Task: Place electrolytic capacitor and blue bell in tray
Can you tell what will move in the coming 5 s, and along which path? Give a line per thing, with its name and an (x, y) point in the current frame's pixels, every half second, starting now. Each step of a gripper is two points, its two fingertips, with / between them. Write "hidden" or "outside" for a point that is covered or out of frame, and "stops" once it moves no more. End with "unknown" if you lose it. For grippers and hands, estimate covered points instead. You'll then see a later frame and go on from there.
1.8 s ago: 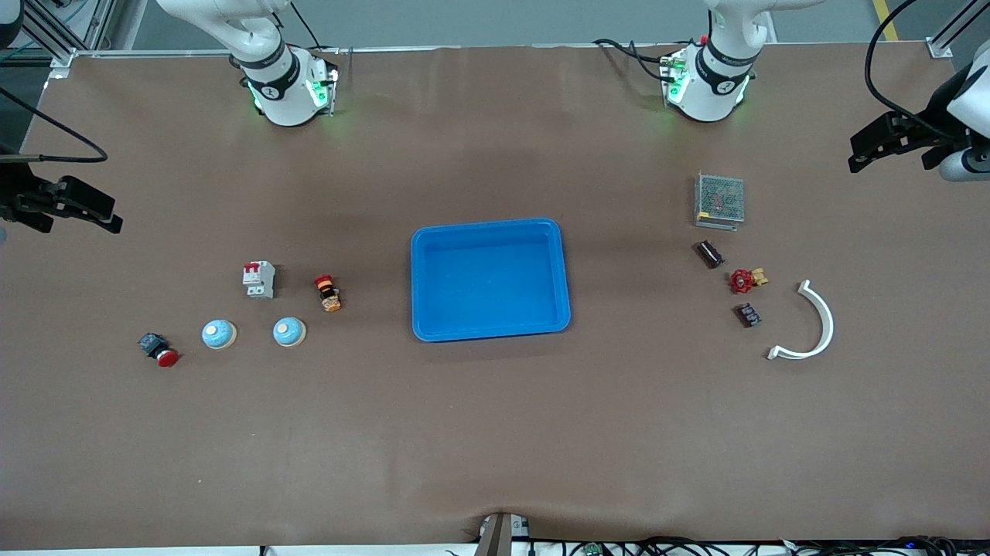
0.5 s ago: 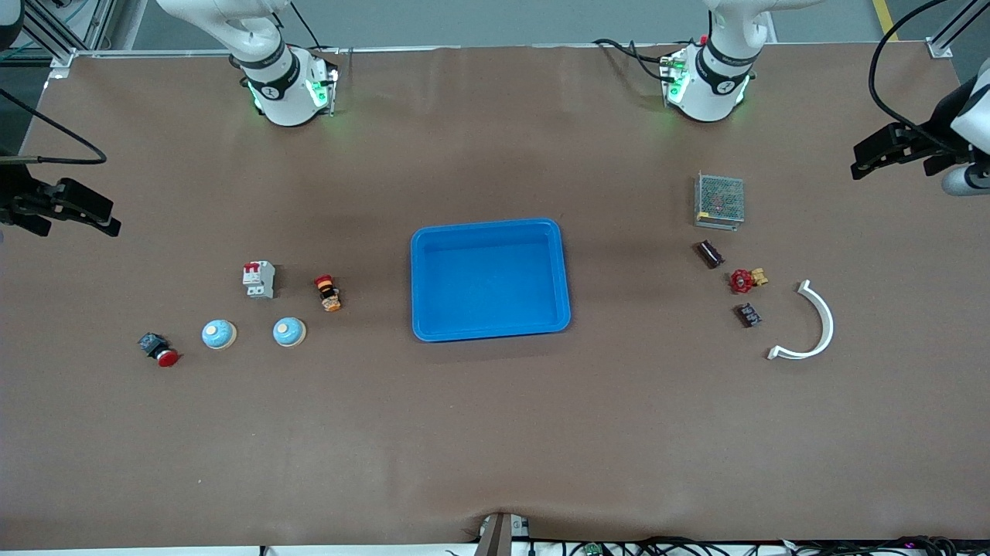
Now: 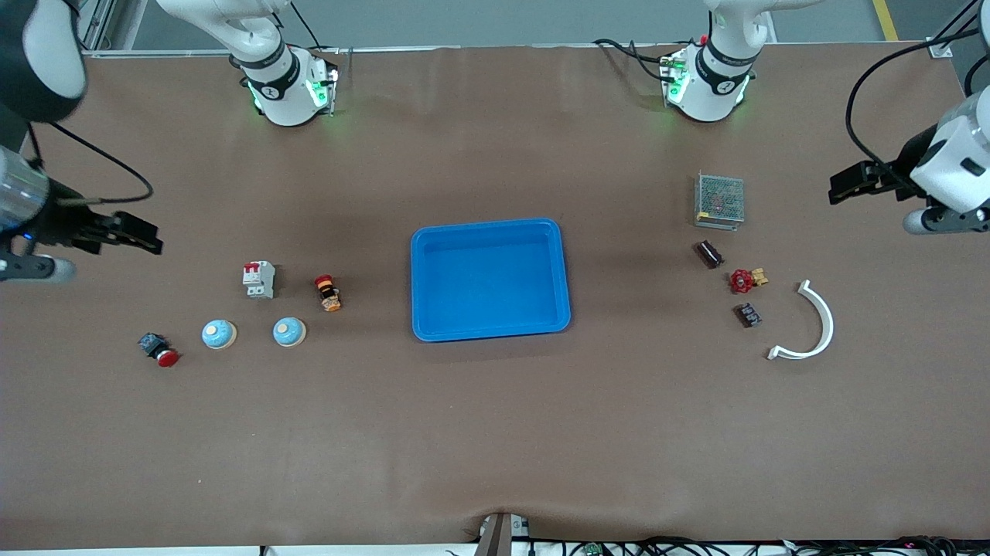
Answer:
blue bell: (289, 332) (289, 332) (289, 332) (289, 332) (289, 332) (289, 332) (289, 332) (289, 332) (304, 327) (376, 301) (423, 287)
short black capacitor: (749, 315) (749, 315) (749, 315) (749, 315) (749, 315) (749, 315) (749, 315) (749, 315) (749, 318) (744, 322) (713, 321)
robot's left gripper: (832, 200)/(893, 195) (817, 229)/(871, 223) (791, 253)/(839, 243) (774, 277)/(812, 263) (756, 294)/(789, 277) (740, 304)/(765, 290) (738, 310)/(760, 297) (738, 313)/(757, 302) (741, 314)/(753, 307) (741, 316)/(752, 309) (709, 319)/(719, 311)
robot's right gripper: (102, 249)/(158, 249) (157, 279)/(205, 280) (207, 292)/(251, 293) (233, 318)/(273, 322) (259, 325)/(299, 329) (269, 333)/(307, 336) (268, 336)/(306, 339) (272, 334)/(307, 337) (285, 330)/(312, 333) (370, 300)/(398, 305) (409, 277)/(437, 284)

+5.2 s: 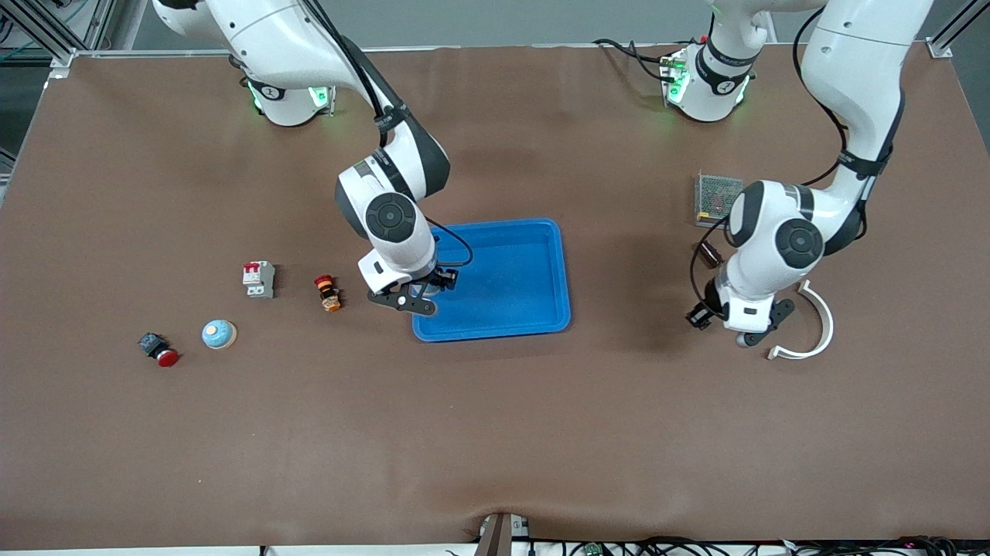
blue bell: (433, 284) (439, 300) (444, 304) stops
short black capacitor: (699, 320) (661, 314) (619, 299) (580, 286) (553, 281) (536, 273) (527, 264) hidden hidden (534, 256) (534, 256)
robot's left gripper: (694, 318)/(704, 309) (653, 312)/(662, 301) (614, 298)/(622, 286) (579, 285)/(586, 273) (547, 281)/(552, 269) (535, 271)/(541, 258) (528, 262)/(534, 250) (525, 266)/(535, 244) (531, 280)/(548, 245) (592, 284)/(620, 251) (661, 265)/(694, 238)
robot's right gripper: (414, 280)/(442, 286) (424, 296)/(451, 303) (429, 303)/(455, 309) (432, 304)/(458, 311) (435, 306)/(461, 312) (434, 303)/(472, 314) (423, 304)/(463, 313) (355, 335)/(398, 342) (240, 362)/(282, 369) (198, 362)/(239, 365) (181, 354)/(221, 357)

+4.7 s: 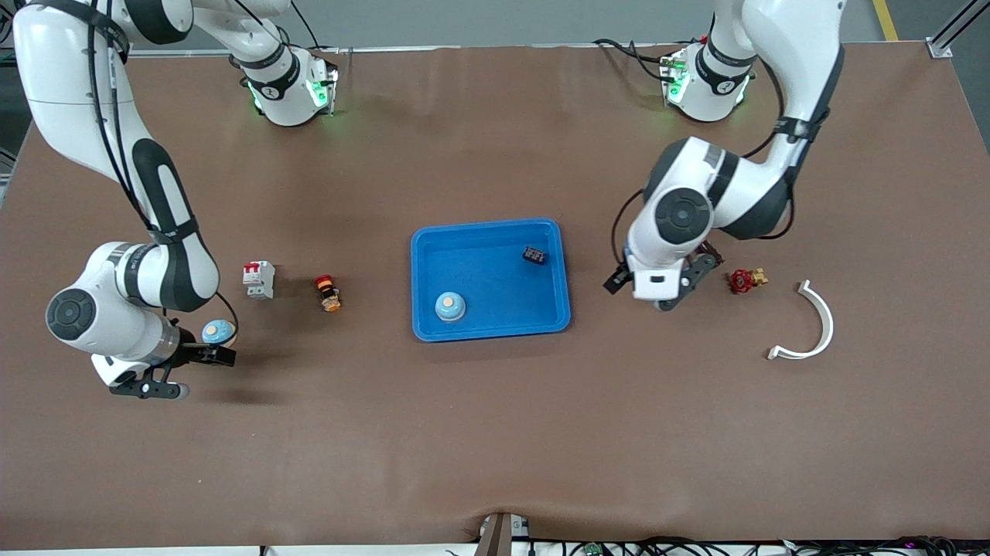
blue bell: (218, 334) (218, 334) (218, 334) (218, 334) (219, 333) (230, 327) (267, 314) (328, 296) (389, 274) (423, 263) (437, 260)
long dark cylindrical capacitor: (708, 253) (708, 253) (708, 253) (708, 253) (708, 254) (705, 257) (692, 267) (664, 281) (629, 289) (590, 293) (560, 299)
robot's left gripper: (618, 280)/(647, 249) (677, 264)/(710, 238) (700, 259)/(725, 241) (706, 255)/(729, 238) (705, 253)/(723, 240) (706, 253)/(717, 245) (692, 267)/(703, 259) (661, 282)/(671, 272) (624, 292)/(633, 282) (585, 296)/(594, 285) (557, 301)/(566, 291)
robot's right gripper: (189, 359)/(230, 362) (186, 349)/(225, 351) (193, 337)/(231, 339) (193, 336)/(232, 338) (202, 337)/(228, 339) (210, 331)/(236, 331) (251, 315)/(278, 318) (315, 295)/(341, 303) (377, 268)/(402, 279) (416, 252)/(439, 264) (427, 252)/(449, 263)

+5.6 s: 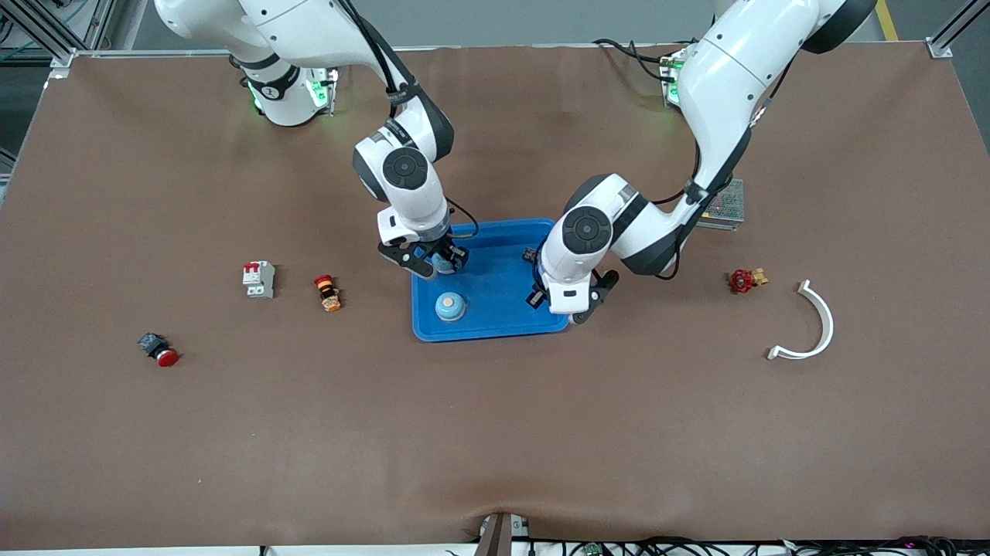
robot's left gripper: (542, 295)/(550, 284) (536, 293)/(544, 283) (536, 293)/(544, 283) (534, 297)/(545, 281) (528, 313)/(550, 282) (545, 315)/(569, 282) (589, 317)/(619, 284) (652, 318)/(688, 286) (721, 315)/(764, 287) (768, 305)/(820, 283) (799, 247)/(860, 235)
robot's right gripper: (434, 255)/(455, 266) (436, 255)/(457, 267) (437, 252)/(466, 270) (432, 256)/(464, 277) (380, 291)/(415, 309) (304, 326)/(343, 338) (235, 340)/(276, 345) (171, 330)/(217, 330) (101, 300)/(155, 297) (64, 267)/(123, 263) (17, 234)/(84, 232)

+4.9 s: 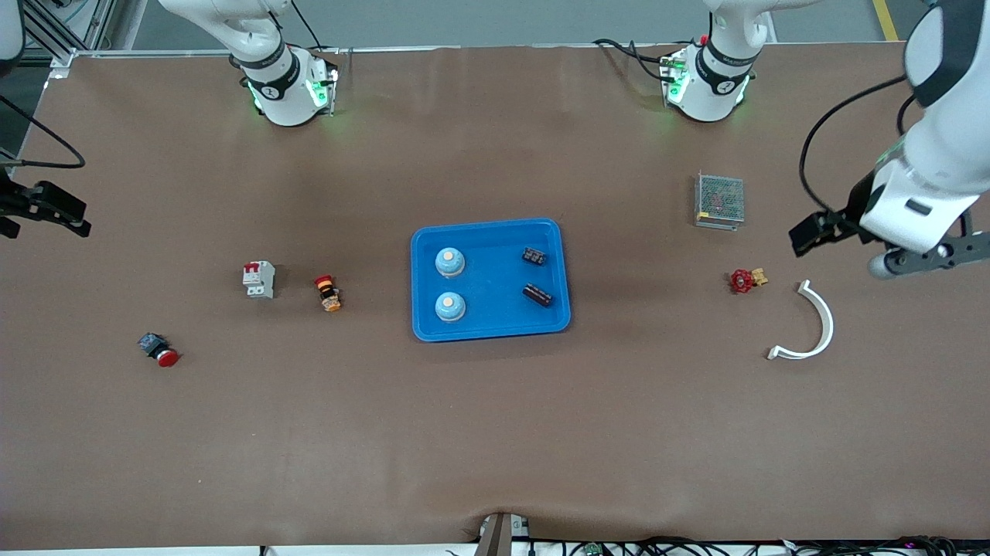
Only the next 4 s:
robot's left gripper: (795, 255)/(855, 242) (822, 197)/(889, 194) (821, 170)/(888, 167) (829, 164)/(895, 163) (833, 180)/(900, 179) (833, 181)/(901, 179) (850, 175)/(918, 171) stops
robot's right gripper: (22, 234)/(88, 233) (1, 233)/(70, 234) (1, 236)/(67, 240) outside/(52, 240) (12, 218)/(74, 224) (14, 219)/(78, 223) (21, 221)/(85, 222) (27, 220)/(92, 221) (29, 220)/(94, 221)

